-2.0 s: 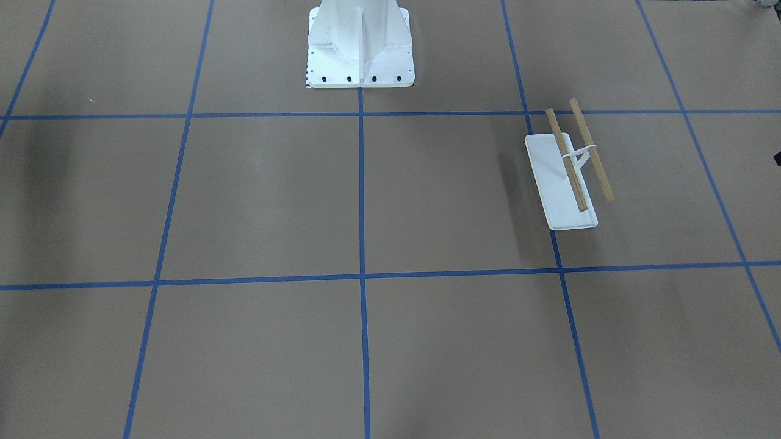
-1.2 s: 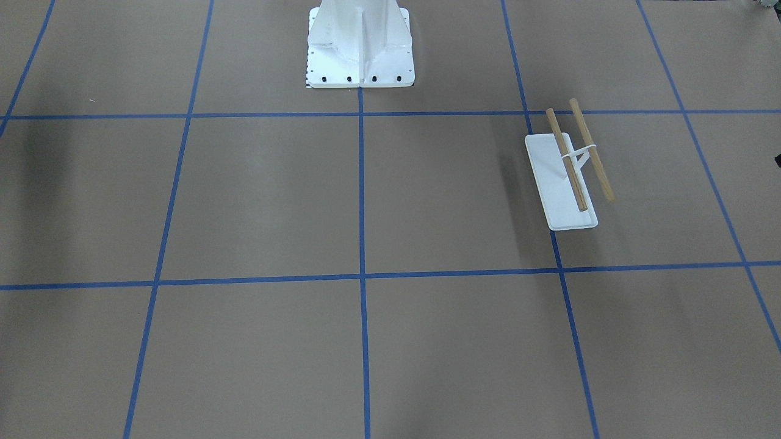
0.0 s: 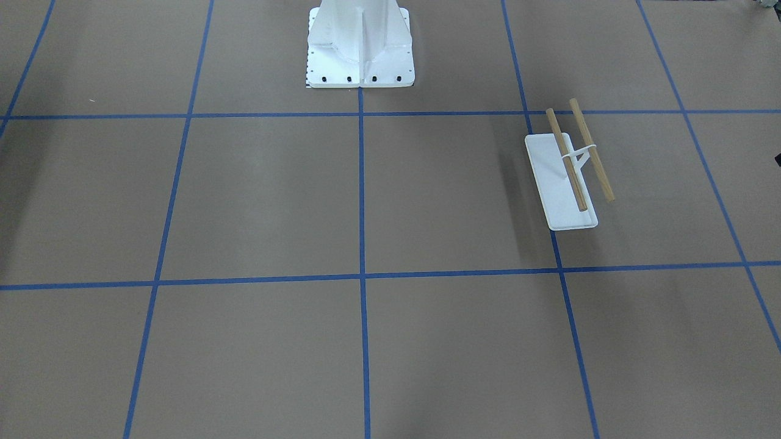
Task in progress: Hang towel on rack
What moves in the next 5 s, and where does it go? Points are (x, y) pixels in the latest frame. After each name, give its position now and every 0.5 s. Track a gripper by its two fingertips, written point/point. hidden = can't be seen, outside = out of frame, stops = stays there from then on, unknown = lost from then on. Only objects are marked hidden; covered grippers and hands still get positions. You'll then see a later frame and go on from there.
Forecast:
robot's left gripper: outside/(780, 164) outside/(780, 165) outside outside outside outside/(780, 167) outside/(780, 167) outside/(780, 166) outside outside (775, 208)/(741, 204)

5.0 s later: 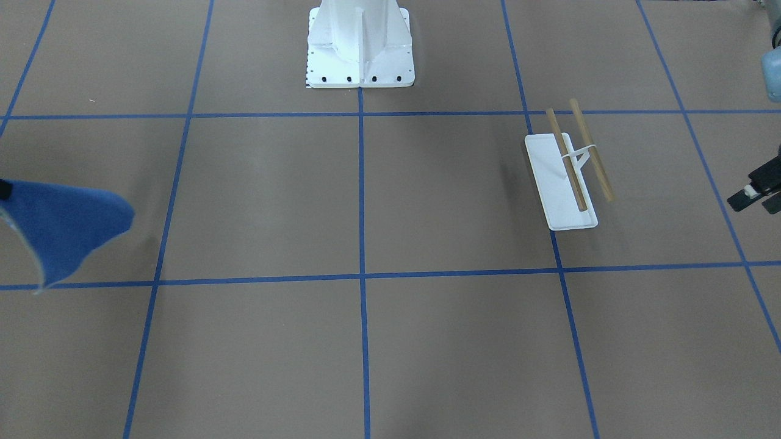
blue and grey towel: (62, 223) (208, 189) (266, 182) (310, 179) (348, 174) (370, 166) (366, 166) (361, 167) (361, 163) (362, 158) (362, 153)
robot's left gripper: (768, 209)/(735, 206) (678, 219)/(646, 221) (564, 198)/(532, 207) (479, 169)/(451, 188) (442, 155)/(412, 173) (423, 147)/(391, 164) (417, 147)/(385, 163) (413, 149)/(381, 164) (402, 149)/(372, 161) (394, 151)/(373, 159) (382, 155)/(382, 155)
robot's right gripper: (9, 192)/(8, 192) (184, 143)/(183, 144) (263, 131)/(262, 132) (315, 133)/(314, 134) (352, 129)/(352, 130) (379, 119)/(378, 120) (380, 120)/(379, 121) (370, 121)/(369, 122) (370, 117)/(370, 118) (372, 109)/(371, 109) (370, 107)/(370, 108)

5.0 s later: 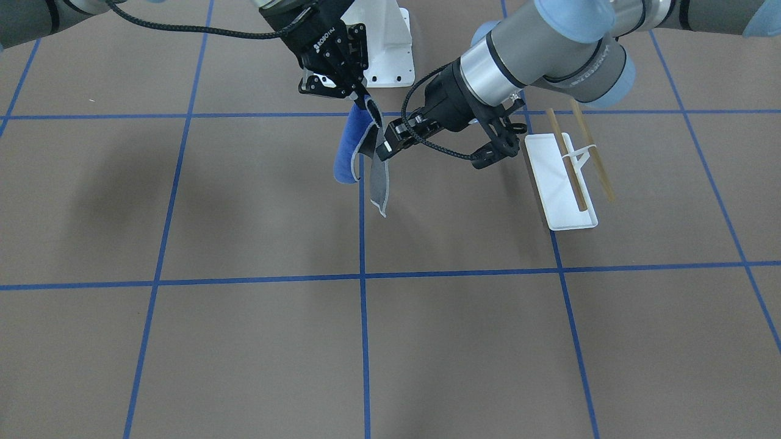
blue and grey towel: (362, 152) (396, 164) (429, 176) (479, 180) (553, 172) (587, 179) (598, 182) (599, 178) (596, 177) (578, 187) (578, 187)
robot's left gripper: (382, 155)/(382, 155) (396, 161)/(395, 161) (424, 165)/(424, 165) (494, 151)/(494, 151) (576, 147)/(576, 147) (641, 162)/(641, 162) (663, 164)/(663, 164) (669, 155)/(669, 155) (672, 149)/(671, 150) (701, 145)/(699, 153) outside/(768, 165)
robot's right gripper: (370, 107)/(369, 108) (351, 103)/(337, 118) (307, 92)/(265, 129) (240, 130)/(188, 160) (218, 142)/(163, 166) (193, 152)/(135, 171) (178, 160)/(118, 176) (151, 167)/(90, 180) (125, 172)/(63, 181) (83, 181)/(20, 187) outside

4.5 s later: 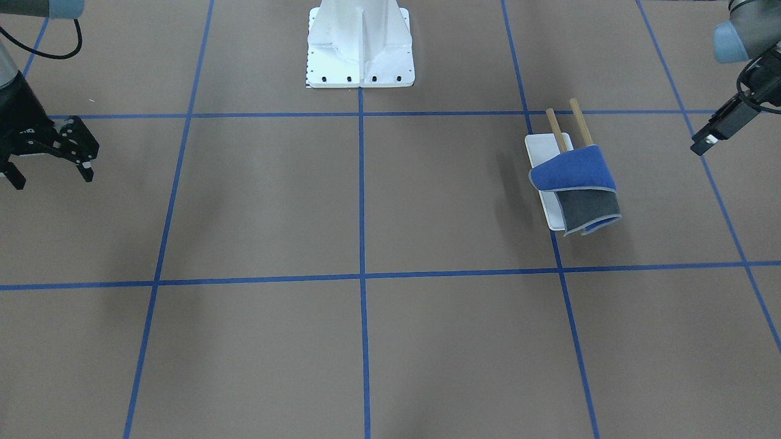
robot's left gripper: (695, 145)/(693, 153) (780, 162)/(763, 163) outside outside/(780, 175) outside outside outside/(779, 148) outside/(779, 147) outside/(780, 150) outside/(779, 149) outside/(772, 143)
robot's right gripper: (89, 179)/(26, 186) outside outside outside outside outside outside outside outside stops

